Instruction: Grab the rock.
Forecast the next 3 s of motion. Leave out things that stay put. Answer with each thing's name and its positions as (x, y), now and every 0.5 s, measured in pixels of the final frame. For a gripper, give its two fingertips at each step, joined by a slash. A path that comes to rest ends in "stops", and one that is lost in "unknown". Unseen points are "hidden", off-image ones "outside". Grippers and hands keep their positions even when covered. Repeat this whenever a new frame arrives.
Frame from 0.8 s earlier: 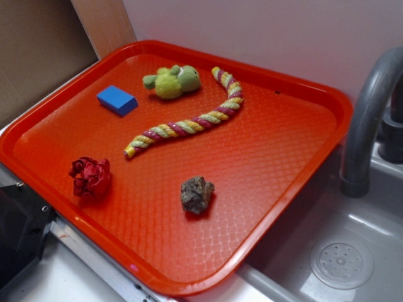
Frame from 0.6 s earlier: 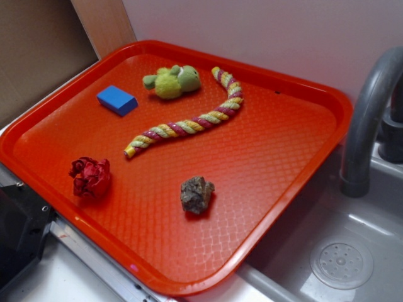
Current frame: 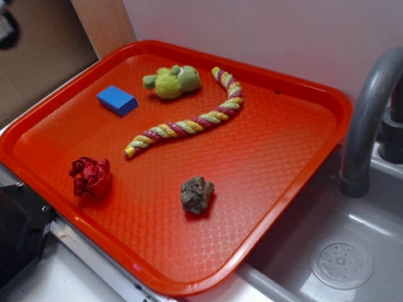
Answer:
grey-brown rock: (196, 195) (196, 195) (196, 195) (197, 196) (198, 203) (183, 193) (130, 98)
robot's right gripper: outside/(17, 29) (90, 61)/(127, 77) (157, 115)/(190, 146) (189, 159)/(217, 197) (208, 176)/(234, 218) (198, 185)/(216, 215) (152, 100)/(173, 121)

